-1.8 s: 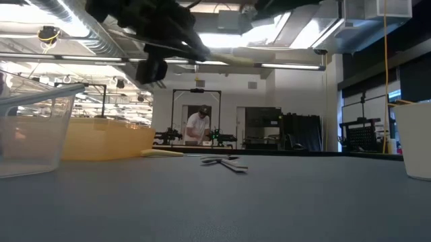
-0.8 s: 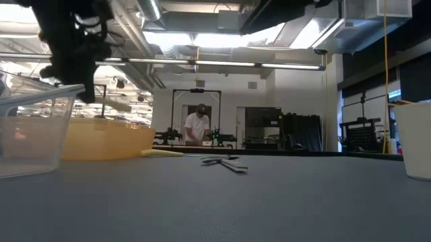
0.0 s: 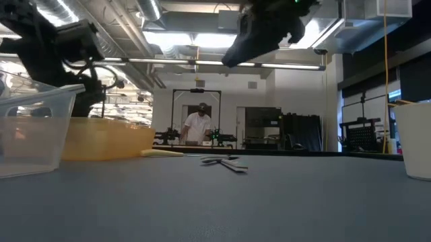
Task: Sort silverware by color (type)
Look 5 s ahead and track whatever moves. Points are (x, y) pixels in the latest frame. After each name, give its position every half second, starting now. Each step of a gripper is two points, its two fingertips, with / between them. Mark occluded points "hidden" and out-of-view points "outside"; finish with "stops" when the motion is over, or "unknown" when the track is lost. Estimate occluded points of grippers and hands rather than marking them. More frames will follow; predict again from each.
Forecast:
knife with teal and white handle: (218, 159) (218, 159) (218, 159) (218, 159) (218, 159) (218, 159) (222, 159) (227, 159) (230, 159) (230, 159) (227, 150)
robot's left gripper: (86, 143)/(88, 143) (82, 147)/(84, 147) (82, 147)/(84, 147) (81, 147)/(87, 146) (83, 146)/(89, 145) (84, 146)/(91, 145) (84, 146)/(91, 145) (85, 145)/(92, 144) (86, 147)/(93, 145) (96, 136)/(103, 132) (107, 115)/(113, 110)
robot's right gripper: (227, 64)/(223, 63) (224, 93)/(220, 90) (225, 123)/(221, 121) (228, 141)/(223, 138) (225, 150)/(219, 146) (228, 160)/(223, 157) (236, 164)/(230, 161) (237, 164)/(233, 163) (235, 163)/(235, 163) (235, 163)/(235, 163) (235, 155)/(234, 155)

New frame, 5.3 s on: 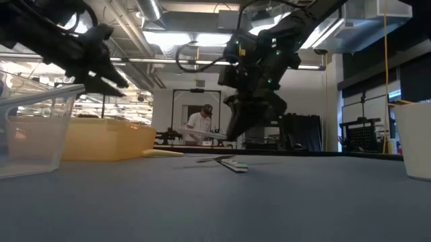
knife with teal and white handle: (223, 137) (204, 107) (188, 75) (184, 69) (184, 69) (184, 69) (185, 70) (185, 77) (186, 85) (188, 89) (188, 89)
robot's left gripper: (123, 95)/(128, 88) (135, 77)/(138, 69) (146, 67)/(149, 58) (161, 65)/(164, 57) (168, 66)/(172, 58) (169, 63)/(172, 55) (169, 64)/(172, 55) (169, 64)/(172, 55) (169, 64)/(172, 55) (168, 69)/(172, 60) (169, 65)/(170, 63)
robot's right gripper: (228, 140)/(228, 140) (208, 108)/(208, 108) (189, 74)/(189, 74) (187, 71)/(187, 71) (185, 69)/(185, 69) (187, 71)/(187, 71) (186, 70)/(186, 70) (188, 75)/(188, 75) (182, 86)/(182, 86) (179, 80)/(179, 80) (179, 80)/(179, 80)

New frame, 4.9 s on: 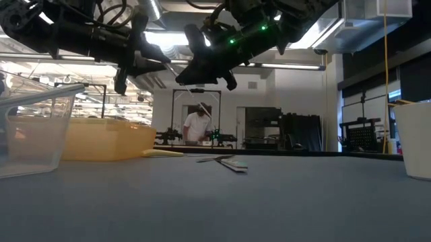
knife with teal and white handle: (188, 89) (188, 89) (190, 85) (192, 76) (189, 20) hidden hidden hidden (9, 55) (9, 63) (9, 74)
robot's left gripper: (169, 66)/(171, 63) (170, 64)/(170, 63) (170, 64)/(171, 62) (173, 51)/(173, 50) (187, 11)/(187, 9) outside outside (59, 14)/(58, 10) (46, 54)/(45, 51) (46, 63)/(45, 60) (58, 70)/(57, 67)
robot's right gripper: (179, 80)/(179, 80) (179, 80)/(179, 80) (174, 77)/(180, 82) (200, 53)/(205, 57) (229, 46)/(232, 50) (237, 56)/(239, 59) stops

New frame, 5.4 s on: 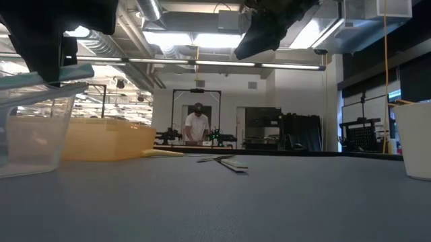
knife with teal and white handle: (9, 82) (10, 88) (11, 92) stops
robot's left gripper: (52, 87)/(52, 85) (55, 92)/(51, 82) (54, 93)/(49, 79) (43, 88)/(39, 71) (33, 85)/(27, 68) (20, 55)/(10, 30) (85, 25)/(80, 3) (94, 27)/(89, 8) stops
robot's right gripper: (236, 54)/(238, 58) (236, 54)/(238, 58) (236, 54)/(238, 58) (236, 54)/(238, 58) (236, 54)/(238, 58) (235, 53)/(238, 59) (231, 47)/(236, 57) (230, 89)/(238, 98) (230, 141)/(240, 146) (223, 143)/(233, 147) (220, 159)/(230, 161)

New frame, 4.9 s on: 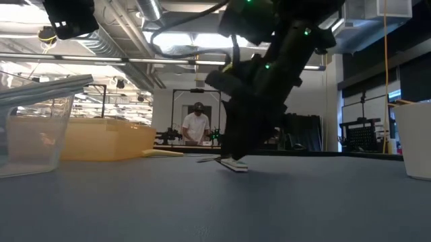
knife with teal and white handle: (230, 164) (230, 164) (229, 163) (228, 163) (228, 163) (228, 163) (228, 163) (228, 163) (226, 151) (223, 130) (221, 108)
robot's left gripper: (96, 28)/(92, 9) (96, 28)/(92, 9) (96, 28)/(92, 9) (96, 28)/(92, 9) (96, 28)/(92, 9) (96, 28)/(92, 9) (96, 28)/(92, 9) (96, 28)/(92, 9) (96, 28)/(92, 9) (96, 28)/(92, 9) (106, 13)/outside
robot's right gripper: (222, 153)/(232, 156) (220, 167)/(231, 169) (224, 170)/(235, 171) (231, 173)/(237, 173) (235, 174)/(238, 174) (235, 171)/(237, 171) (244, 166)/(244, 166) (244, 166)/(244, 166) (243, 164)/(243, 164) (237, 122)/(237, 122) (240, 106)/(240, 106)

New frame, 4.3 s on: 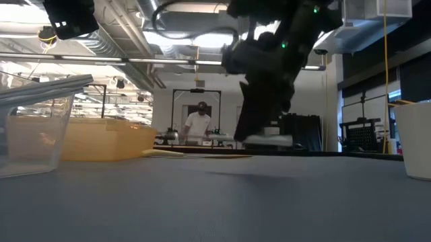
knife with teal and white handle: (224, 138) (222, 116) (220, 98) (212, 93) (199, 85) (188, 79) (178, 73) (178, 74) (172, 67) stops
robot's left gripper: (96, 28)/(92, 9) (98, 26)/(93, 6) outside (147, 5)/outside (167, 33)/(171, 16) (189, 62)/(194, 46) (207, 80)/(213, 63) (209, 86)/(216, 69) (209, 86)/(216, 69) (205, 90)/(212, 73) (199, 92)/(207, 75)
robot's right gripper: (239, 141)/(239, 141) (237, 107)/(237, 107) (242, 101)/(242, 101) (242, 101)/(242, 101) (232, 93)/(232, 93) (229, 90)/(229, 90) (229, 91)/(228, 91) (230, 92)/(230, 92) (220, 85)/(219, 85) stops

